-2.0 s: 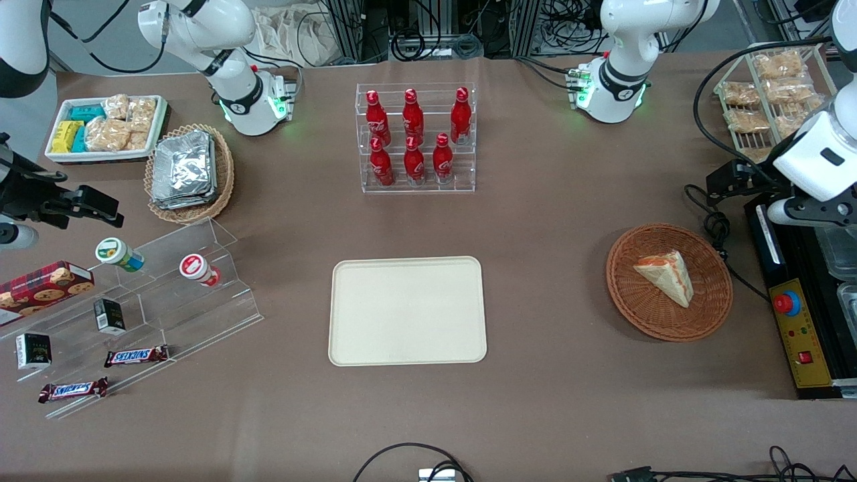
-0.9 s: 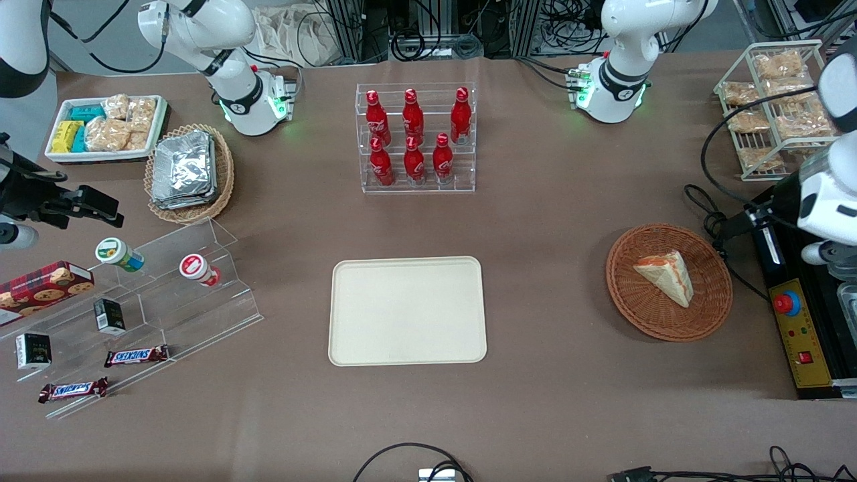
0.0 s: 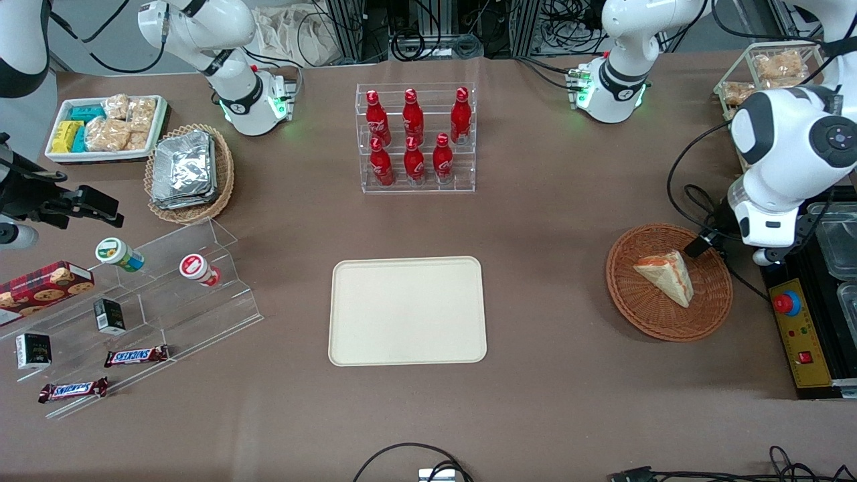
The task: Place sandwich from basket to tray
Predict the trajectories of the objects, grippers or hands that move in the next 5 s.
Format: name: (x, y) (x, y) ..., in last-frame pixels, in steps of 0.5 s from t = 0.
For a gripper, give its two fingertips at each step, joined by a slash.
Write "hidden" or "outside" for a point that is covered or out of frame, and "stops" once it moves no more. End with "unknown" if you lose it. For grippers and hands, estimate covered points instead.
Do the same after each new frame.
triangular sandwich: (667, 276) (667, 276) (667, 276) (667, 276) (667, 276) (666, 279) (667, 281) (671, 279) (636, 282) (600, 286) (556, 294)
gripper: (688, 253)/(715, 229) (684, 265)/(706, 240) (679, 273)/(697, 246) (668, 276)/(684, 249) (661, 278)/(676, 252) (661, 275)/(667, 263) (662, 272)/(668, 267) (667, 267)/(675, 263) (639, 268)/(649, 266) (598, 269)/(608, 268) (553, 272)/(562, 270)

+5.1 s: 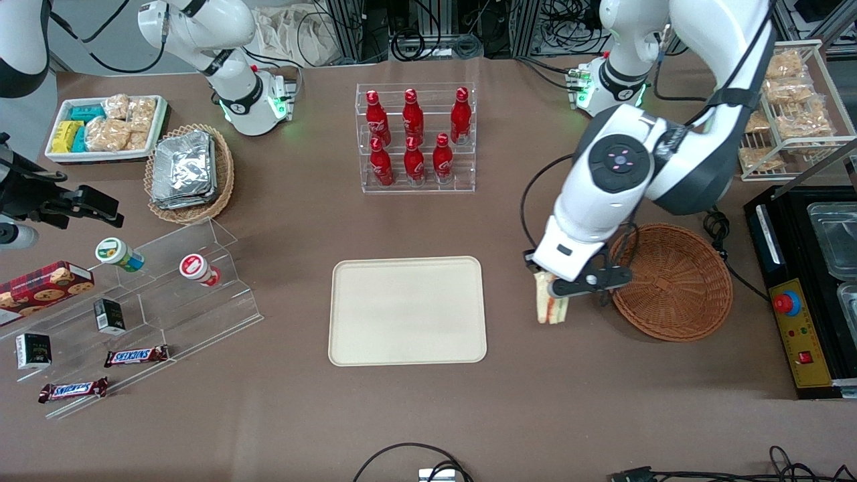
triangular sandwich: (550, 295) (519, 296) (492, 296) (464, 296) (453, 292) (455, 296) (461, 305) (461, 302) stops
gripper: (546, 272)/(555, 270) (513, 269)/(521, 267) (481, 269)/(490, 268) (460, 273)/(469, 272) (452, 270)/(461, 270) (455, 275)/(465, 275) (458, 286)/(468, 286) (450, 290)/(478, 287) (480, 315)/(519, 300) (564, 312)/(607, 290) (614, 300)/(662, 281)

